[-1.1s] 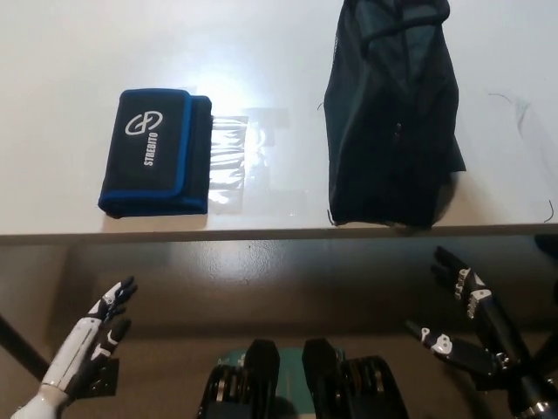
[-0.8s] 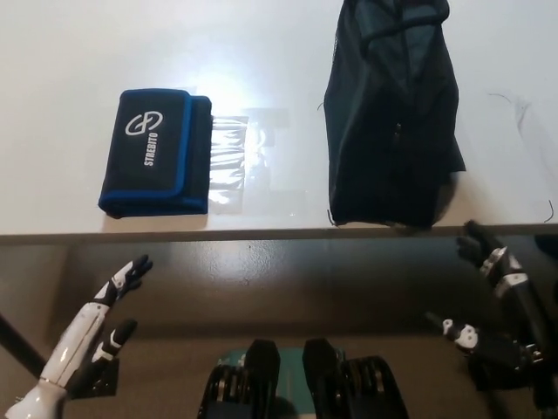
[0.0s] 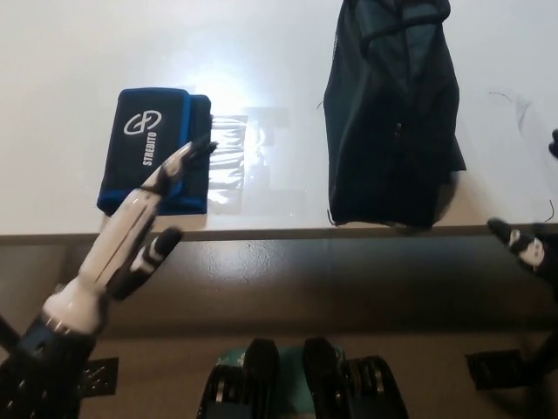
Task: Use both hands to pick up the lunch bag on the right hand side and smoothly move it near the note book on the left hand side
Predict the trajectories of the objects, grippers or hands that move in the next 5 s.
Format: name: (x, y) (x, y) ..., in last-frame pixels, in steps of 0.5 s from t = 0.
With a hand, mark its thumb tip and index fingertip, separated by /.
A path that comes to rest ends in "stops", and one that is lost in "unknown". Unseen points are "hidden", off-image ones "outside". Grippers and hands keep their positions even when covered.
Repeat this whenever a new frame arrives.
dark fabric lunch bag: (392, 112) (392, 112) (392, 112) (392, 112) (379, 111) (346, 109) (278, 107) (240, 108) (248, 115) stops
left robot hand: (179, 230)/(208, 137) (240, 126)/(263, 62) (278, 69)/(297, 38) (296, 66)/(311, 48) (307, 67)/(317, 58) (298, 71)/(305, 62) (232, 72)/(240, 60) (176, 57)/(185, 45) (160, 69)/(171, 60) (145, 111)/(152, 102) (102, 197)/(118, 177)
right robot hand: (489, 223)/(556, 132) (501, 136)/(555, 71) (504, 80)/(554, 35) (496, 60)/(509, 46) (459, 74)/(459, 61) (409, 86)/(406, 70) (334, 75)/(338, 61) (293, 73)/(301, 59) (301, 94)/(306, 69) (382, 131)/(398, 83) (432, 217)/(463, 151)

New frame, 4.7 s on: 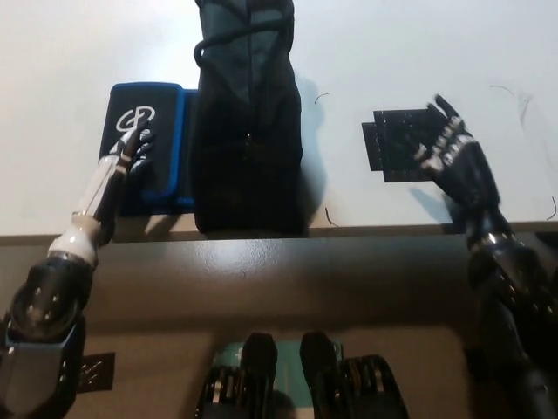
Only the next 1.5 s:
left robot hand: (139, 130)/(146, 120) (78, 242)/(100, 215) (51, 295)/(78, 265) (51, 312)/(78, 284)
right robot hand: (417, 155)/(437, 96) (442, 259)/(481, 188) (446, 313)/(491, 236) (440, 326)/(483, 248)

